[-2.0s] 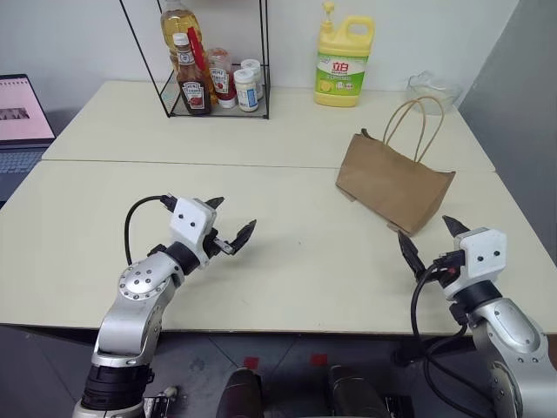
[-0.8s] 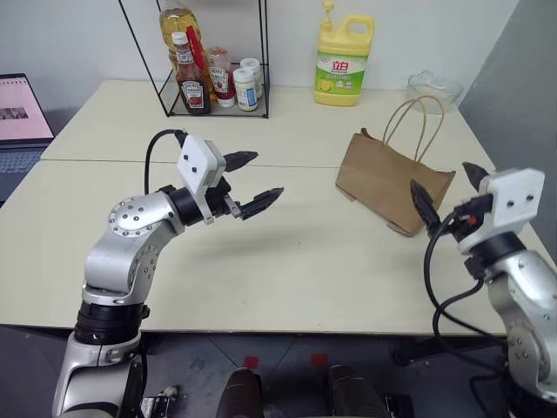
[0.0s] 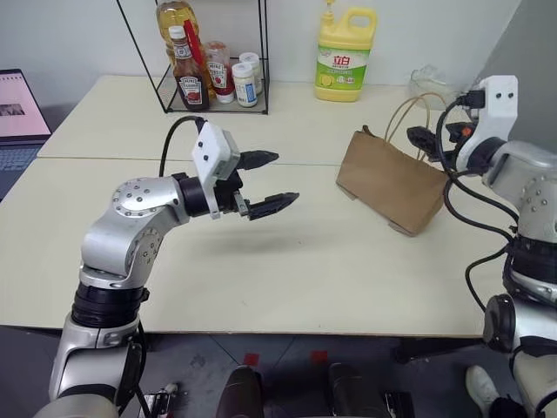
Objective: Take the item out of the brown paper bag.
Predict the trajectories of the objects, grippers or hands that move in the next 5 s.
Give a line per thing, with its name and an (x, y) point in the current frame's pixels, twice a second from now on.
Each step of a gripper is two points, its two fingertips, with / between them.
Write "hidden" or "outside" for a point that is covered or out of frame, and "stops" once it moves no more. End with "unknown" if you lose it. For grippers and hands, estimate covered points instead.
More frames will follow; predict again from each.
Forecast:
brown paper bag: (394, 178) (394, 178) (390, 163) (349, 146) (287, 139) (268, 155) (273, 163) (277, 166) (278, 167) (279, 167) (286, 167)
left gripper: (278, 156)/(299, 194) (280, 156)/(300, 194) (250, 178)/(269, 207) (221, 198)/(243, 221) (211, 205)/(237, 226) (209, 206)/(235, 227) (198, 192)/(229, 214) (195, 184)/(227, 209) (193, 173)/(226, 200) (192, 161)/(227, 190) (210, 135)/(229, 154)
right gripper: (407, 131)/(446, 126) (418, 113)/(423, 111) (398, 89)/(403, 86) (347, 67)/(351, 64) (272, 52)/(277, 49) (248, 71)/(252, 67) (265, 87)/(270, 84) (270, 101)/(281, 91) (272, 114)/(290, 96) (274, 132)/(301, 104) (303, 177)/(332, 148)

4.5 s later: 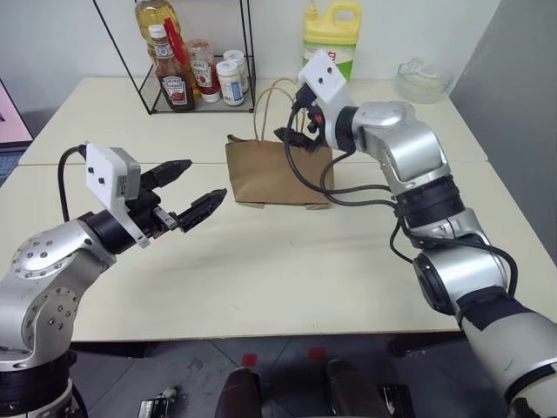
brown paper bag: (279, 167) (286, 167) (293, 167) (294, 167) (294, 179) (292, 215) (294, 227) stops
left gripper: (192, 161)/(227, 190) (210, 135)/(229, 154) (229, 108)/(231, 119) (243, 114)/(240, 120) (263, 151)/(261, 156) (257, 208)/(255, 212) (250, 241)/(247, 244) (278, 258)/(259, 280) (286, 267)/(265, 286) (291, 266)/(280, 277) (293, 262)/(291, 265)
right gripper: (274, 132)/(301, 104) (303, 177)/(332, 148) (332, 223)/(362, 192) (351, 237)/(383, 206) (365, 241)/(401, 212) (358, 262)/(389, 228) (343, 276)/(370, 236) (332, 295)/(354, 253) (330, 300)/(352, 256) (336, 325)/(348, 274) (339, 345)/(341, 288)

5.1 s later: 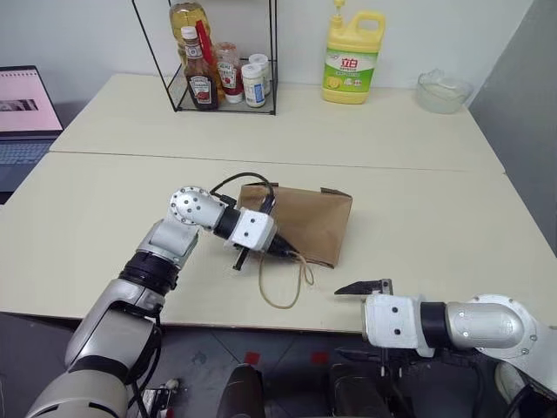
brown paper bag: (293, 227) (294, 224) (294, 221) (294, 220) (296, 220) (298, 219) (300, 216) (303, 213) (302, 209) (305, 206) (305, 205)
orange soda bottle: hidden hidden hidden hidden hidden hidden (295, 218) (300, 216) (305, 211) stops
left gripper: (299, 253)/(297, 257) (303, 246)/(300, 250) (306, 240)/(303, 244) (308, 240)/(305, 243) (312, 221)/(309, 225) (316, 185)/(314, 189) (315, 165)/(314, 169) (324, 152)/(322, 156) (327, 131)/(325, 135) (332, 139)/(330, 143) (333, 136)/(331, 139)
right gripper: (335, 350)/(334, 293) (320, 329)/(309, 281) (304, 312)/(286, 272) (296, 305)/(284, 280) (296, 294)/(293, 291) (298, 294)/(295, 291) (300, 295)/(298, 291) (300, 296)/(298, 292) (302, 298)/(300, 288) (313, 296)/(307, 255) (289, 241)/(295, 197)

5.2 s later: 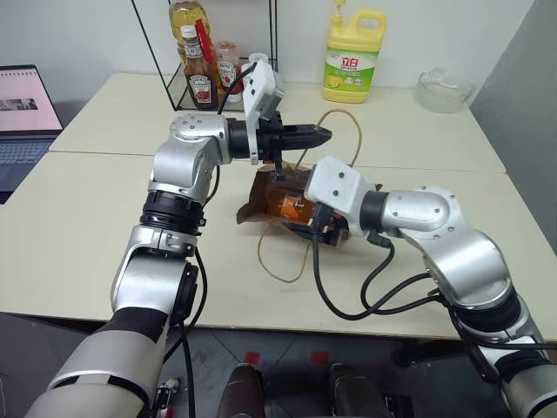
orange soda bottle: (305, 208) (306, 205) (306, 206) (306, 207) (305, 212) (304, 217) (303, 222) (300, 227) (296, 198) (291, 169) (361, 178)
left gripper: (332, 132)/(331, 136) (331, 127)/(329, 131) (329, 124)/(328, 127) (332, 123)/(332, 126) (336, 126)/(335, 130) (335, 129)/(334, 133) (332, 132)/(331, 135) (326, 135)/(325, 138) (323, 138)/(322, 141) stops
right gripper: (282, 224)/(291, 183) (291, 214)/(297, 182) (296, 222)/(302, 186) (297, 229)/(301, 191) (300, 234)/(302, 196) (302, 236)/(303, 201) (303, 238)/(302, 207) (306, 241)/(304, 213) (303, 224)/(306, 186) (299, 206)/(308, 159) (368, 211)/(378, 173)

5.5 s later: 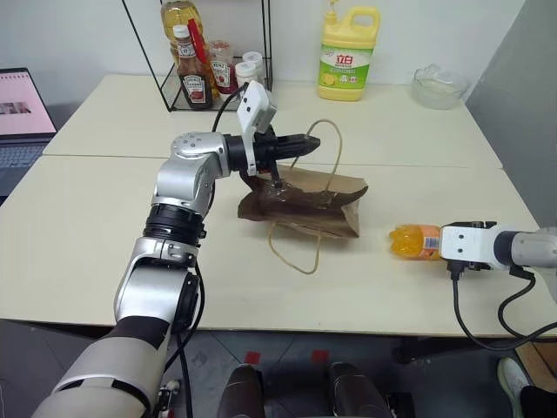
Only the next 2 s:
brown paper bag: (302, 201) (305, 197) (311, 184) (314, 174) (315, 173)
left gripper: (320, 140)/(319, 144) (322, 129)/(321, 133) (315, 113)/(325, 128) (294, 100)/(310, 125) (208, 139)/(234, 155)
right gripper: (444, 257)/(446, 231) (419, 245)/(429, 202) (386, 226)/(406, 179) (373, 211)/(402, 168) (377, 206)/(419, 179)

